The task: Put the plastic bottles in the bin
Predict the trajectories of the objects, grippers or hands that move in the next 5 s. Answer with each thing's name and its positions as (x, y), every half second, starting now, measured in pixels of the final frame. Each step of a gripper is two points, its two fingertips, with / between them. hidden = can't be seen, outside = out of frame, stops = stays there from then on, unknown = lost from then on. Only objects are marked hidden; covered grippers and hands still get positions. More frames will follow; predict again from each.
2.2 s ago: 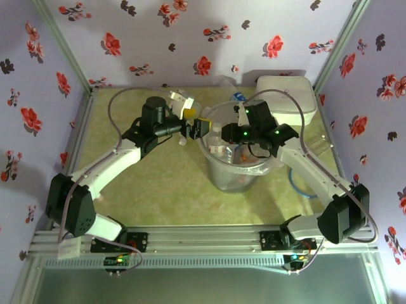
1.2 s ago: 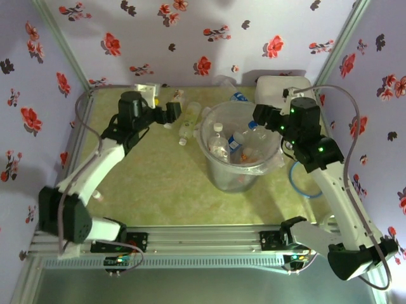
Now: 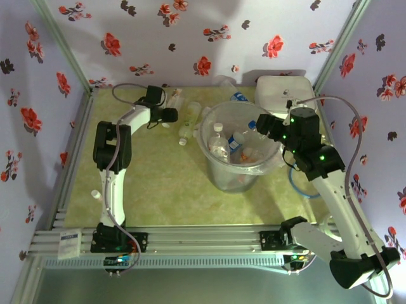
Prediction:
clear bottle with green band: (173, 108) (174, 107) (174, 107) (169, 107) (168, 97) (181, 94) (193, 99) (197, 99) (225, 78) (251, 96) (236, 136)
clear bottle with blue cap: (252, 142) (252, 142) (252, 142) (252, 142) (252, 142) (252, 142) (252, 142) (252, 142) (252, 142) (253, 144) (255, 150)
robot's left gripper: (162, 118)/(174, 117) (157, 113)/(169, 113) (160, 117)/(173, 117) (164, 119)/(169, 119) (156, 108)/(163, 109) (177, 120)/(183, 123) (183, 119)/(189, 122) (185, 120)/(194, 126) (178, 111)/(197, 122) (192, 113)/(208, 121) (192, 113)/(209, 121)
robot's right gripper: (263, 118)/(281, 123) (262, 116)/(280, 122) (264, 116)/(282, 122) (265, 117)/(283, 123) (258, 103)/(275, 108) (217, 80)/(237, 85) (195, 82)/(212, 86) (195, 82)/(205, 85) (238, 48)/(250, 50) (250, 80)/(264, 80) (230, 120)/(243, 121)

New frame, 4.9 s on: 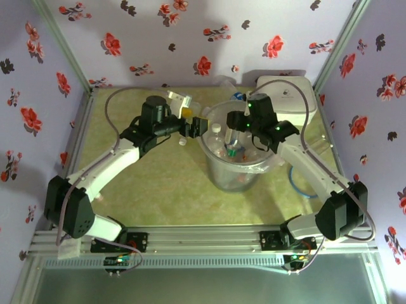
clear bottle with green band: (235, 134) (236, 146) (237, 153) stops
yellow label bottle: (189, 122) (189, 122) (189, 122) (189, 122) (189, 122) (188, 121) (182, 113) (174, 101) (177, 97) (183, 95) (201, 84)
robot's left gripper: (192, 113)/(209, 121) (192, 113)/(209, 121) (189, 113)/(206, 121) (163, 107)/(182, 108) (171, 124)/(189, 123) (175, 129)/(187, 129) (168, 126)/(179, 127) (156, 110)/(168, 112) (165, 114)/(176, 118) (169, 115)/(179, 119) (167, 109)/(186, 118)
robot's right gripper: (231, 117)/(244, 118) (235, 100)/(257, 102) (241, 107)/(253, 108) (256, 108)/(273, 111) (264, 118)/(288, 126) (265, 119)/(288, 128) (268, 115)/(292, 124) (230, 83)/(251, 88) (186, 77)/(206, 80) (185, 84)/(195, 86) (204, 64)/(215, 66)

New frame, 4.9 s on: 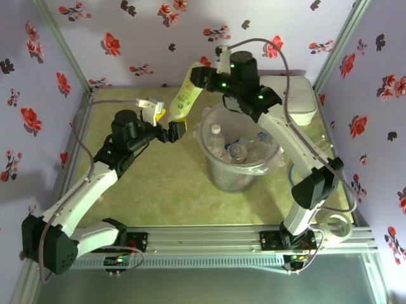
clear bottle with green band: (237, 153) (237, 153) (235, 157) (232, 163) stops
yellow label bottle: (187, 93) (236, 91) (249, 119) (239, 138) (232, 149) (235, 148) stops
translucent plastic bin: (239, 145) (239, 145) (238, 147) (237, 153) (237, 157) stops
clear bottle with white cap: (216, 146) (216, 146) (215, 147) (214, 155) (214, 164) stops
clear bottle with blue cap: (256, 151) (256, 151) (255, 155) (253, 164) (253, 170) stops
robot's left gripper: (166, 111)/(185, 120) (186, 110)/(204, 119) (195, 114)/(213, 124) (197, 113)/(215, 123) (198, 113)/(216, 123) (197, 113)/(215, 122) (195, 111)/(213, 121) (156, 98)/(175, 98) (178, 121)/(193, 113) (198, 115)/(211, 104) (209, 119)/(221, 107)
robot's right gripper: (192, 73)/(202, 74) (260, 59)/(274, 60) (250, 105)/(264, 104) (234, 118)/(247, 116) (229, 134)/(248, 129) (235, 132)/(241, 130) (236, 131)/(250, 129) (258, 115)/(276, 116) (258, 112)/(277, 115) (259, 116)/(277, 119) (265, 118)/(284, 122)

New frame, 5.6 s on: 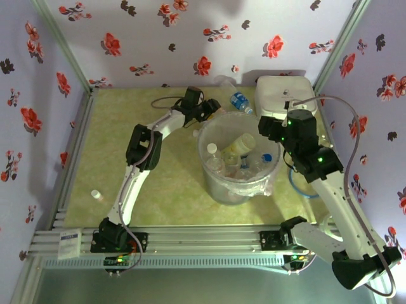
clear bottle with red cap: (224, 118) (207, 117) (179, 104) (160, 102) (165, 123) (171, 130) (173, 129) (174, 125) (173, 125) (194, 104) (221, 76)
robot's left gripper: (213, 116)/(219, 108) (192, 114)/(197, 107) (162, 103)/(167, 95) (146, 89)/(155, 87) (157, 115)/(167, 122) (161, 116)/(170, 125) (166, 114)/(176, 124) (165, 110)/(175, 120) (165, 110)/(175, 119) (156, 106)/(175, 123) (156, 102)/(176, 119)
robot's right gripper: (266, 119)/(285, 122) (268, 119)/(287, 123) (264, 117)/(283, 121) (249, 108)/(268, 108) (193, 99)/(207, 91) (172, 107)/(183, 102) (165, 109)/(176, 107) (161, 113)/(172, 111) (163, 112)/(171, 110) (169, 104)/(178, 103) (211, 60)/(220, 59)

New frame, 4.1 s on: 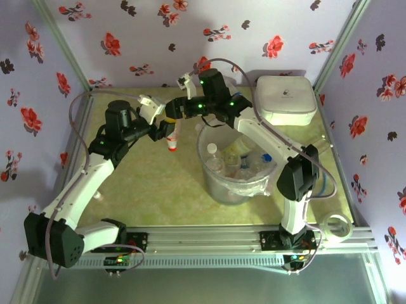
clear bottle with red cap: (173, 125) (200, 98) (226, 71) (225, 113) (226, 131) (226, 142) (226, 147) stops
robot's left gripper: (164, 109)/(175, 119) (155, 106)/(174, 123) (162, 102)/(181, 120) (195, 111)/(209, 128) (196, 110)/(210, 126) (197, 111)/(211, 127) (197, 111)/(211, 127) (197, 111)/(211, 127) (160, 92)/(179, 103) (175, 128)/(185, 116) (194, 134)/(203, 119)
robot's right gripper: (164, 111)/(171, 110) (172, 98)/(180, 97) (223, 59)/(233, 57) (224, 97)/(234, 96) (217, 127)/(226, 127) (219, 123)/(235, 122) (227, 128)/(233, 128) (226, 129)/(233, 129) (242, 115)/(255, 116) (267, 116)/(282, 120) (274, 121)/(289, 126)

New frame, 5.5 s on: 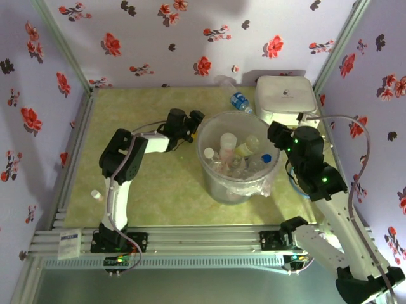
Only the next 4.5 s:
robot's left gripper: (197, 131)/(204, 117) (198, 123)/(200, 119) (180, 106)/(183, 99) (195, 131)/(203, 118) (207, 133)/(214, 119) (214, 131)/(218, 124) (189, 109)/(192, 103) (165, 93)/(171, 87) (167, 109)/(175, 97) (174, 110)/(185, 105)
robot's right gripper: (276, 123)/(292, 129) (278, 124)/(295, 130) (279, 124)/(296, 131) (278, 124)/(294, 131) (278, 124)/(294, 131) (281, 125)/(297, 132) (281, 124)/(298, 131) (268, 109)/(286, 113) (269, 119)/(291, 128) (263, 139)/(279, 145)

